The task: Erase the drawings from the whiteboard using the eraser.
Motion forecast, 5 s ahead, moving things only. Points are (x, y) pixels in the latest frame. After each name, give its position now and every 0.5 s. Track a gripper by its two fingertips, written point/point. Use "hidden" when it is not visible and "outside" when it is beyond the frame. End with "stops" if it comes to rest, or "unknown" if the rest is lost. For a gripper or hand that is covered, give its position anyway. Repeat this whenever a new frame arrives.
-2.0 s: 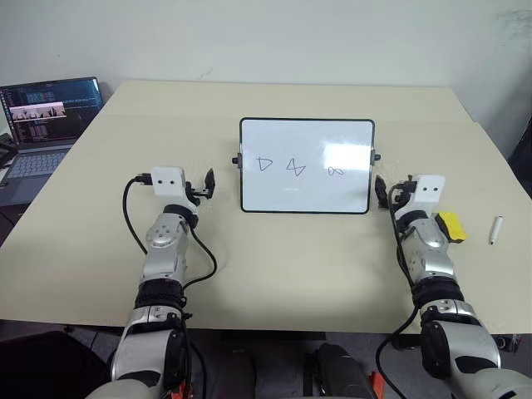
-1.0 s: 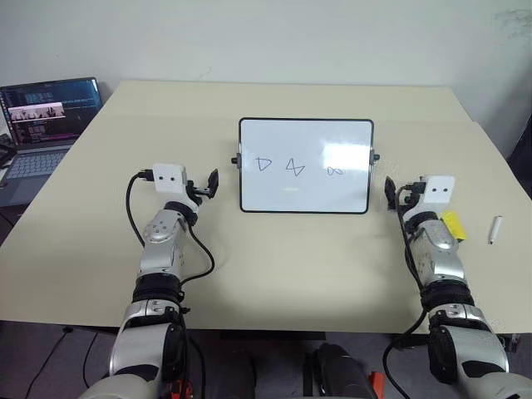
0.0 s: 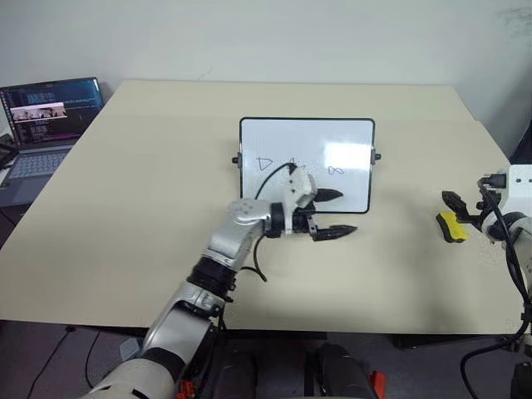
yellow and black eraser: (451, 227) (451, 227) (453, 227) (460, 227) (461, 227) (461, 228) (461, 228) (466, 227) (390, 193) (314, 159) (261, 141)
left gripper: (357, 228)/(343, 195) (357, 239)/(345, 205) (356, 240)/(343, 207) (354, 241)/(341, 207) (353, 239)/(339, 206) (354, 239)/(341, 207) (357, 242)/(344, 209) (356, 241)/(343, 208) (314, 224)/(296, 195) (271, 207)/(249, 183) (246, 196)/(221, 175)
right gripper: (442, 192)/(480, 181) (441, 211)/(477, 194) (444, 219)/(472, 199) (451, 221)/(470, 208) (445, 217)/(470, 202) (455, 206)/(493, 183) (453, 217)/(489, 191) (456, 226)/(476, 211) (383, 196)/(401, 180) (311, 167)/(325, 148) (260, 150)/(274, 132)

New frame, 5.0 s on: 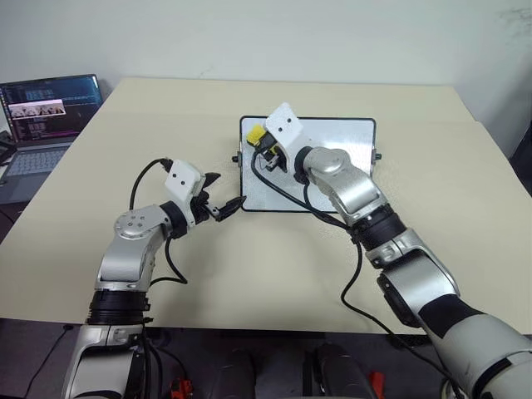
yellow and black eraser: (261, 141) (261, 144) (248, 170) (251, 170) (310, 157) (360, 166) (373, 167) (374, 165) (376, 162) (330, 144) (289, 141)
left gripper: (246, 196)/(221, 175) (260, 204)/(234, 182) (258, 206)/(233, 185) (257, 205)/(232, 183) (247, 186)/(222, 159) (245, 186)/(223, 158) (243, 189)/(222, 160) (237, 189)/(216, 159) (231, 188)/(209, 157) (231, 189)/(209, 158) (234, 193)/(213, 162)
right gripper: (260, 150)/(274, 132) (259, 152)/(274, 136) (247, 177)/(260, 160) (250, 177)/(263, 160) (307, 166)/(318, 148) (356, 174)/(364, 157) (368, 175)/(377, 158) (369, 174)/(379, 156) (371, 172)/(380, 154) (326, 154)/(338, 136) (286, 151)/(299, 133)

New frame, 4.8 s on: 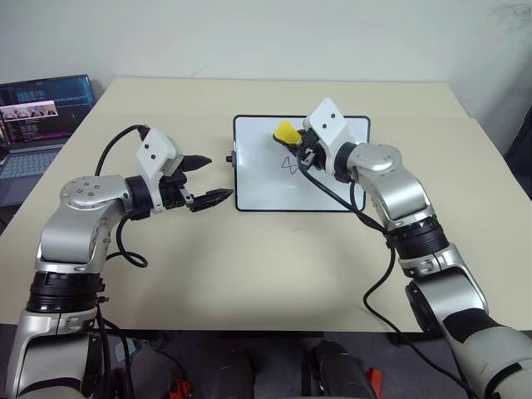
yellow and black eraser: (290, 137) (287, 147) (278, 176) (284, 181) (342, 172) (384, 167) (388, 156) (378, 146) (359, 149) (337, 152) (325, 173)
right gripper: (288, 147)/(300, 130) (285, 156)/(298, 139) (277, 184)/(290, 167) (283, 189)/(295, 173) (340, 181)/(351, 164) (380, 175)/(391, 158) (383, 166)/(394, 147) (372, 157)/(384, 137) (354, 159)/(366, 142) (334, 161)/(346, 146) (323, 181)/(334, 166)

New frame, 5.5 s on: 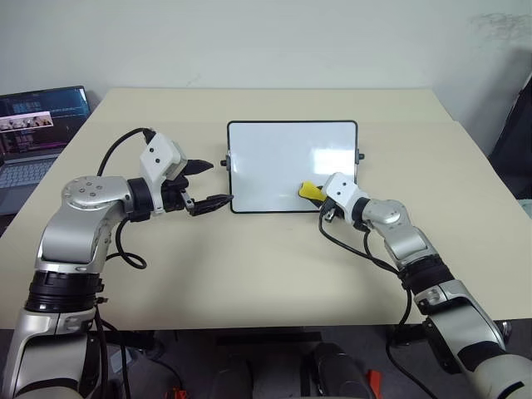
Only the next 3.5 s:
yellow and black eraser: (313, 194) (358, 171) (433, 172) (469, 206) (467, 226) (464, 227) hidden (464, 229)
left gripper: (234, 196)/(214, 165) (241, 196)/(222, 165) (269, 207)/(255, 175) (319, 230)/(309, 195) (340, 240)/(332, 204) (322, 211)/(308, 180) (244, 146)/(213, 132) (213, 168)/(179, 165)
right gripper: (311, 201)/(322, 186) (352, 179)/(365, 163) (426, 180)/(444, 167) (462, 212)/(484, 197) (456, 228)/(480, 205) (455, 209)/(488, 183) (428, 174)/(462, 165) (388, 175)/(419, 175)

